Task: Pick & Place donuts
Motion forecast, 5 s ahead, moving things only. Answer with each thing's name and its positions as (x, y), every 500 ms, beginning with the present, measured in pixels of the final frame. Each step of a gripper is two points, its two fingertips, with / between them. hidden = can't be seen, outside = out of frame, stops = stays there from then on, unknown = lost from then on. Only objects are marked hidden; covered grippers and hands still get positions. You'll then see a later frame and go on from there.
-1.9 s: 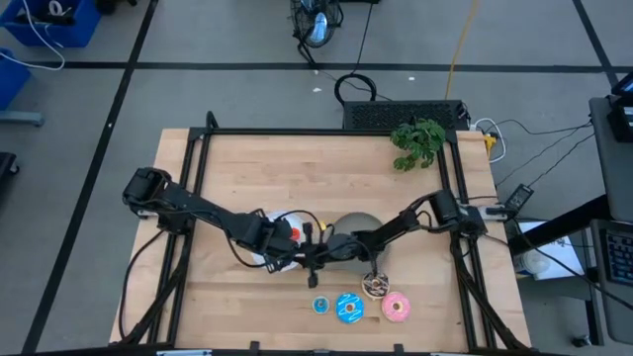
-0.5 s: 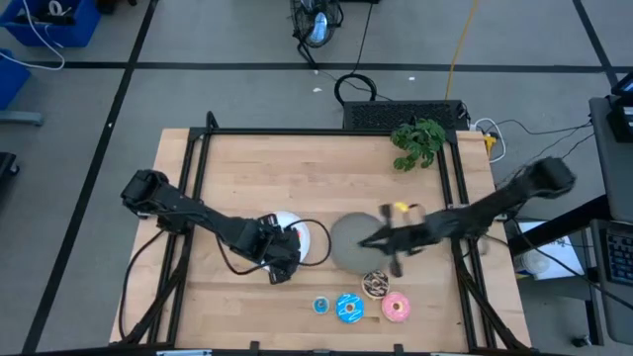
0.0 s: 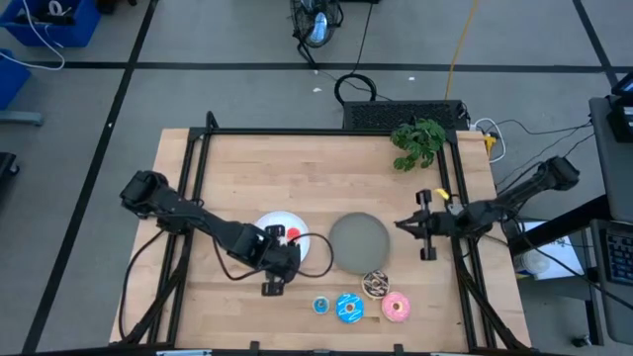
robot's left gripper: (288, 262)/(288, 266) (277, 264)/(277, 264) (274, 260)/(274, 260) (265, 253)/(265, 253) (279, 257)/(279, 257) (315, 285)/(314, 289) (325, 286)/(320, 303) (325, 296)/(318, 313) (326, 296)/(315, 318) (327, 291)/(319, 309) (322, 298)/(319, 304)

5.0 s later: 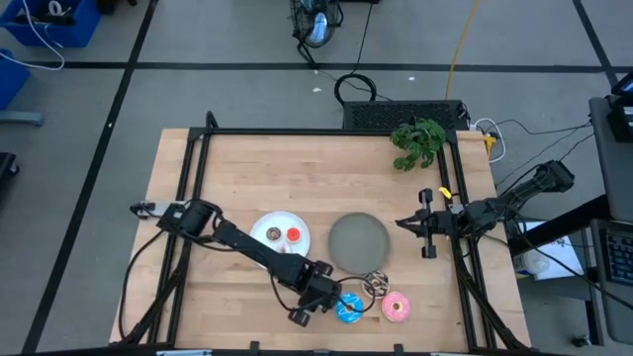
robot's left gripper: (322, 298)/(319, 304) (297, 268)/(295, 276) (271, 248)/(270, 256) (269, 248)/(269, 255) (267, 246)/(267, 255) (268, 243)/(268, 260) (273, 241)/(272, 261) (262, 226)/(262, 229) (252, 208)/(252, 208) (245, 204)/(245, 204) (246, 200)/(246, 202)
robot's right gripper: (398, 221)/(398, 221) (398, 221)/(398, 221) (398, 221)/(398, 221) (398, 221)/(398, 221) (398, 221)/(398, 221) (398, 221)/(398, 221) (398, 221)/(398, 221) (398, 221)/(398, 221) (397, 222)/(397, 222) (397, 220)/(397, 220) (393, 202)/(393, 202)

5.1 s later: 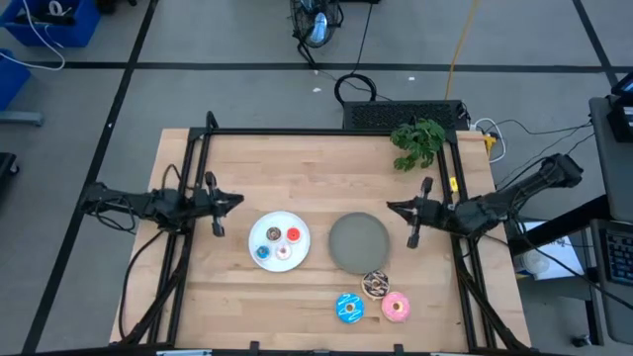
large pink donut: (396, 307) (396, 307) (396, 307) (396, 307) (396, 307) (396, 306) (396, 304) (397, 301) (398, 297) (393, 274) (377, 241)
robot's right gripper: (389, 202)/(389, 202) (370, 242)/(370, 242) (394, 282)/(394, 282) (394, 296)/(395, 292) (399, 300)/(402, 282) (398, 303)/(400, 284) (395, 305)/(396, 288) (399, 302)/(401, 285) (400, 299)/(400, 298) (404, 272)/(404, 271) (372, 221)/(372, 221)

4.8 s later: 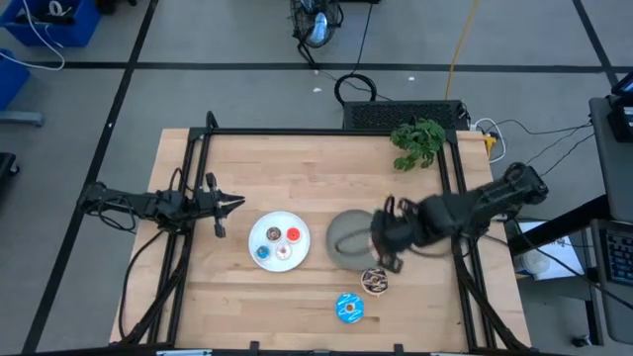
large pink donut: (383, 244) (369, 236) (355, 227) (356, 227) stops
robot's right gripper: (388, 240)/(388, 239) (350, 215)/(350, 215) (354, 221)/(354, 221) (356, 222)/(356, 222) (360, 227)/(361, 221) (356, 224)/(361, 211) (356, 230)/(359, 219) (373, 281)/(373, 278) (376, 293)/(376, 293) (374, 298)/(374, 294) (372, 309)/(371, 291)

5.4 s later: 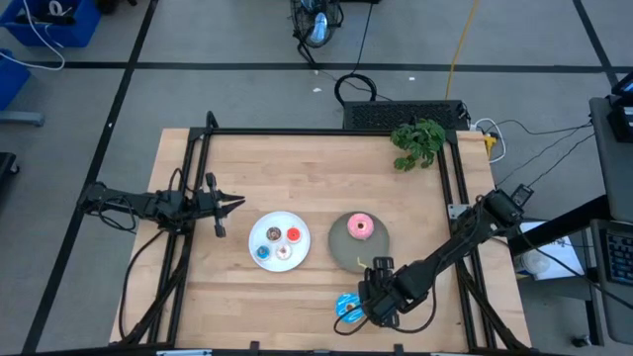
robot's right gripper: (376, 302)/(375, 286) (375, 303)/(374, 287) (377, 297)/(377, 295) (377, 288)/(377, 286) (380, 256)/(380, 254) (377, 255)/(377, 254) (378, 254)/(378, 251) (375, 259)/(376, 246) (369, 264)/(370, 251) (365, 264)/(366, 248) (364, 267)/(366, 250)

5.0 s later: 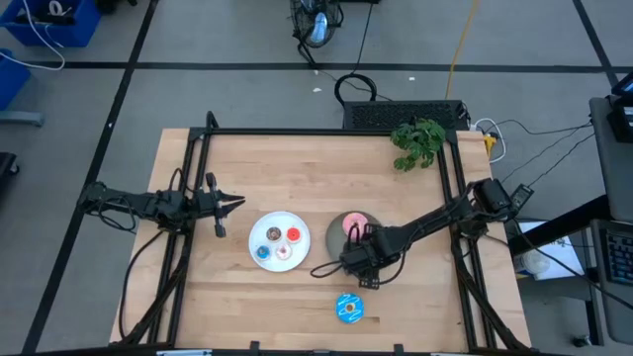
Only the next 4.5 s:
robot's right gripper: (364, 267)/(366, 250) (367, 266)/(369, 249) (369, 265)/(371, 247) (355, 280)/(356, 261) (343, 305)/(341, 285) (340, 320)/(336, 303) (342, 311)/(338, 295) (349, 307)/(344, 292) (351, 308)/(347, 295) (345, 293)/(345, 291)

